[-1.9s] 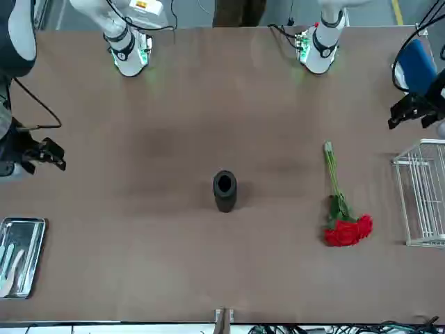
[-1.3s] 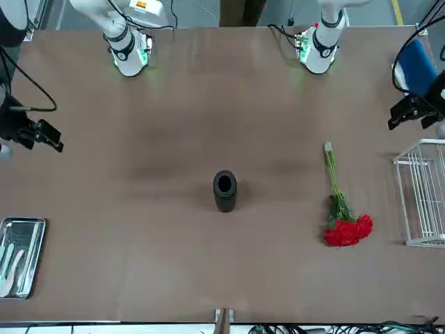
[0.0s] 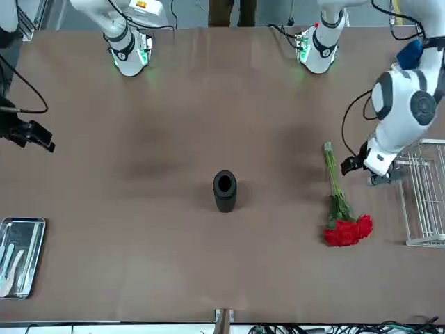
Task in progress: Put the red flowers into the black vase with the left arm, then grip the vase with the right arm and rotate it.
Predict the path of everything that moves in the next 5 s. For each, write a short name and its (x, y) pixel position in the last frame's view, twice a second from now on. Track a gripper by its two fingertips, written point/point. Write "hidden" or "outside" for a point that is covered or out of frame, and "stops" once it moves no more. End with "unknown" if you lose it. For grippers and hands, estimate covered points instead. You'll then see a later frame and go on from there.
red rose bouquet: (344, 210) (344, 210) (344, 210) (345, 210) (348, 210) (355, 212) (378, 216) (404, 217) (414, 205) (389, 182) (347, 157)
right gripper: (343, 175)/(342, 166) (337, 180)/(334, 171) (332, 185)/(339, 180) (332, 187)/(340, 183) (335, 187)/(340, 184) (339, 190)/(343, 186) (355, 192)/(358, 188) (370, 192)/(374, 188) (373, 186)/(376, 181) (348, 176)/(351, 171) (310, 168)/(313, 163)

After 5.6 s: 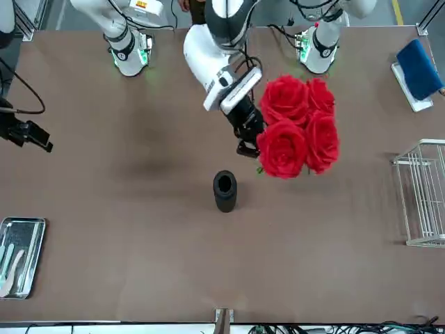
red rose bouquet: (297, 128) (263, 116) (245, 127) (245, 128) (245, 127) (243, 125) (241, 130) (239, 135) (238, 139) (236, 142) (235, 145)
right gripper: (264, 157)/(268, 153) (243, 154)/(247, 150) (231, 159)/(235, 156) (230, 160)/(235, 157) (230, 160)/(235, 157) (229, 159)/(234, 156) (228, 162)/(233, 159) (228, 166)/(232, 162) (227, 168)/(231, 165) (226, 170)/(231, 167) (225, 172)/(230, 169)

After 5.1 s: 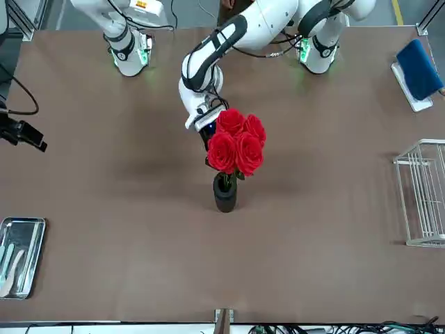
red rose bouquet: (235, 146) (233, 148) (232, 151) (233, 148) (241, 143) (243, 142) (244, 145) (244, 147) (240, 150) (235, 164) (233, 172)
left gripper: (44, 151)/(47, 145) (44, 151)/(47, 145) (44, 151)/(47, 145) (45, 151)/(47, 145) (49, 151)/(51, 145) (51, 150)/(53, 144) (53, 150)/(55, 143) stops
right gripper: (225, 173)/(229, 170) (224, 173)/(229, 170) (224, 173)/(229, 170) (221, 174)/(233, 169) (219, 175)/(235, 168) (219, 175)/(235, 168) (219, 176)/(235, 169) (220, 177)/(236, 170) (217, 175)/(234, 168) (217, 175)/(233, 168) (215, 172)/(231, 165)

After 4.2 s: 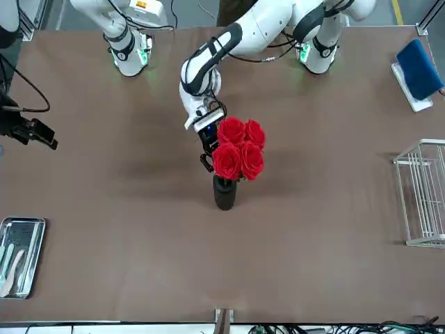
red rose bouquet: (238, 152) (233, 171) stops
left gripper: (55, 149)/(57, 143) (55, 149)/(57, 143) (55, 149)/(57, 143) (56, 149)/(58, 143) (60, 148)/(62, 141) (67, 145)/(69, 139) (84, 148)/(86, 141) (136, 170)/(137, 160) (181, 180)/(182, 169) (207, 184)/(208, 171) (219, 183)/(220, 169)
right gripper: (216, 174)/(233, 167) (217, 175)/(234, 168) (213, 170)/(229, 163) (210, 163)/(226, 156) (212, 143)/(227, 136) (221, 114)/(236, 102) (262, 127)/(276, 109) (311, 156)/(311, 145) (343, 162)/(338, 153) (356, 161)/(352, 150) (351, 155)/(348, 143)

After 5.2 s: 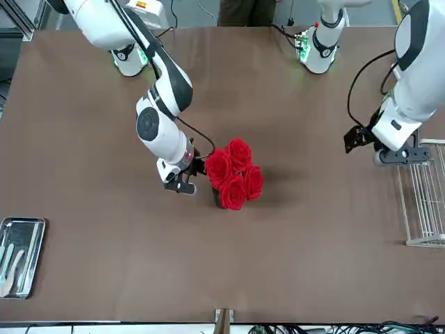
red rose bouquet: (233, 174) (234, 174) (232, 173) (229, 170) (226, 169) (222, 166) (220, 157) (215, 141) (211, 132) (211, 134) (210, 136)
black vase: (224, 189) (224, 189) (224, 188) (224, 188) (226, 188) (227, 187) (216, 186) (212, 186) (211, 183) (210, 186) (208, 188)
left gripper: (222, 182)/(225, 167) (225, 186)/(230, 170) (225, 186)/(230, 172) (225, 186)/(230, 172) (225, 186)/(230, 172) (224, 185)/(227, 172) (220, 181)/(213, 170) (222, 177)/(204, 173) (221, 172)/(202, 173) (220, 175)/(200, 176) (218, 177)/(198, 179)
right gripper: (347, 152)/(345, 139) (357, 147)/(355, 133) (359, 146)/(357, 131) (361, 138)/(359, 123) (360, 137)/(359, 122) (361, 138)/(359, 123) (364, 138)/(362, 123) (368, 141)/(366, 126) stops

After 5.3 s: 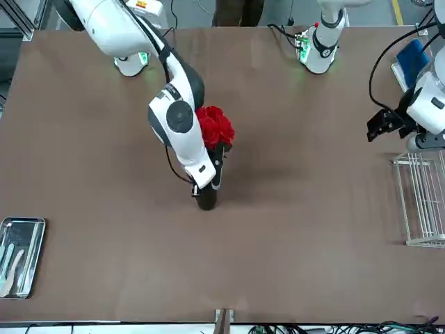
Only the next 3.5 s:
red rose bouquet: (210, 138) (208, 141) (206, 146) (206, 148) (205, 154) stops
left gripper: (217, 179)/(197, 180) (216, 180)/(191, 183) (213, 182)/(186, 186) (209, 183)/(183, 186) (193, 185)/(173, 180) (166, 187)/(153, 177) (113, 186)/(110, 173) (56, 155)/(57, 147)

